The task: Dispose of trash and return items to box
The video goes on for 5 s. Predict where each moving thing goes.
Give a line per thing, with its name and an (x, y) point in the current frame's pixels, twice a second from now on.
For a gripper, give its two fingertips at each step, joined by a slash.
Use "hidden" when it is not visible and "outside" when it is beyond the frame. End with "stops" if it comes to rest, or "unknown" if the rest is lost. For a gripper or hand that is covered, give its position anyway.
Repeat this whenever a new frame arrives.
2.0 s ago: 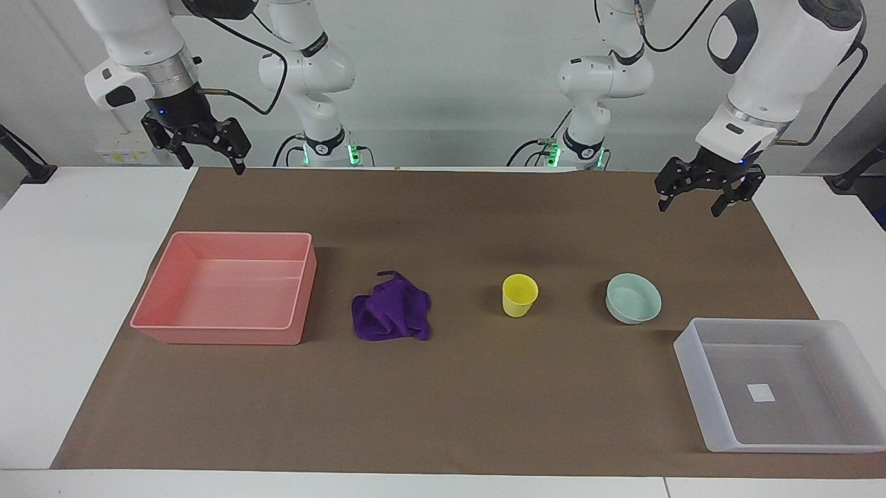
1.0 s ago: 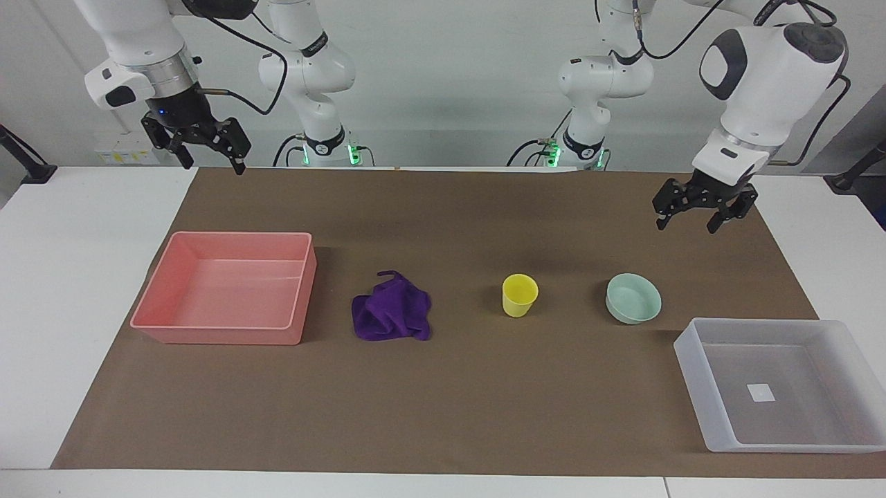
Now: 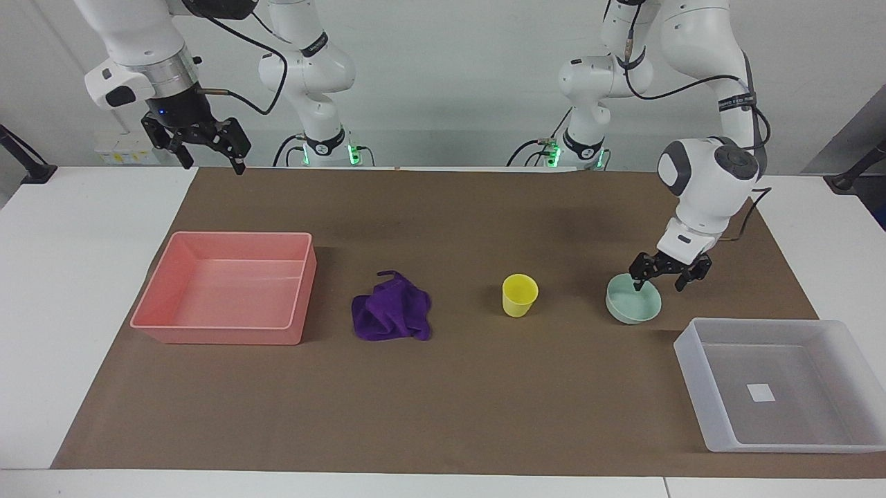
pale green bowl: (633, 299) (633, 299) (631, 299) (672, 303) (740, 326) (769, 377) (766, 389) (770, 391) stops
purple cloth: (392, 308) (392, 308) (392, 308) (392, 308) (392, 308) (392, 308) (392, 308) (388, 311) (381, 294) (355, 256) (251, 255)
robot's left gripper: (639, 289)/(677, 290) (640, 298)/(661, 298) (653, 298)/(654, 298) (698, 298)/(699, 298) (765, 318)/(766, 318) (793, 372)/(794, 371) (791, 381)/(792, 381) (797, 386)/(811, 381) (757, 357)/(792, 352) (621, 308)/(662, 311) (545, 296)/(581, 302)
robot's right gripper: (191, 166)/(240, 171) (191, 166)/(240, 171) (191, 165)/(240, 171) (213, 189)/(263, 191) (296, 254)/(341, 254) (345, 286)/(387, 285) (360, 304)/(398, 302) (378, 304)/(384, 304) (373, 280)/(376, 280) (342, 230)/(344, 231) (238, 230)/(240, 230)

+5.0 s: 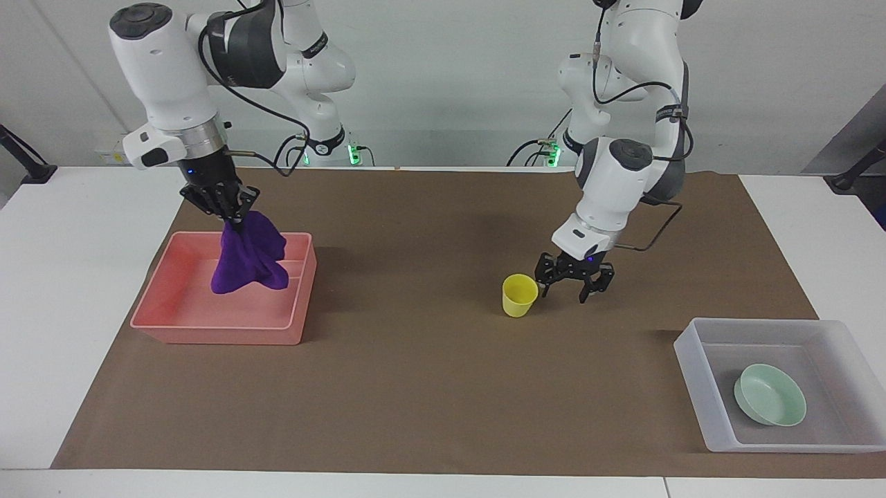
purple cloth: (249, 255) (229, 272) (246, 289) stops
yellow cup: (519, 295) (519, 295) (538, 300) (641, 313) (725, 331) (771, 358) (779, 371) (770, 378) stops
robot's left gripper: (544, 296)/(580, 301) (522, 296)/(536, 298) (549, 304)/(550, 304) (658, 314)/(659, 313) (769, 322)/(770, 322) (802, 357)/(803, 357) (796, 371)/(797, 370) (786, 378)/(787, 378) (780, 375)/(809, 370) (735, 314)/(782, 315) (709, 243)/(759, 247)
robot's right gripper: (236, 230)/(239, 230) (214, 250)/(216, 251) (232, 269)/(234, 269) (218, 272)/(246, 275) (193, 246)/(237, 250) (210, 216)/(255, 223) (190, 172)/(239, 180) (187, 167)/(236, 173) (190, 169)/(238, 176) stops

